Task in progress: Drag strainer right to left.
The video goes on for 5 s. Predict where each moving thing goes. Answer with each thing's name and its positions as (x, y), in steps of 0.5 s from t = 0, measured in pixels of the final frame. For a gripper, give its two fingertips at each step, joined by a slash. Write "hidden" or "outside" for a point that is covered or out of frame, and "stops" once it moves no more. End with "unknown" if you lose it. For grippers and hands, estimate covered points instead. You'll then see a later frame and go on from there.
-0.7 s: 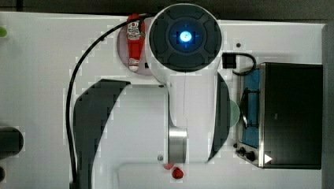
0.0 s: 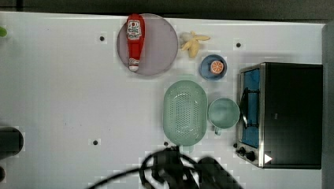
green oval strainer: (185, 113) (185, 113) (185, 113) (184, 113) (175, 113) (157, 115) (139, 117) (121, 115) (107, 116) (93, 116) (83, 117)
gripper: outside/(172, 154) (186, 132)/(171, 108) (178, 131)/(173, 109) (175, 116)/(172, 94) (163, 134)/(162, 113) (147, 133)/(145, 113) (125, 127)/(125, 106) (108, 128)/(108, 108) (92, 127)/(93, 106) (75, 125)/(76, 103) (66, 125)/(67, 104)

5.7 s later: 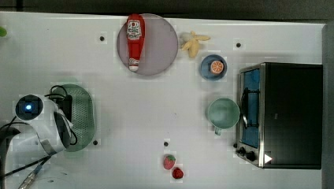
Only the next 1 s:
gripper: (59, 129)/(61, 108) (70, 118)/(61, 95) (152, 77)/(131, 46)

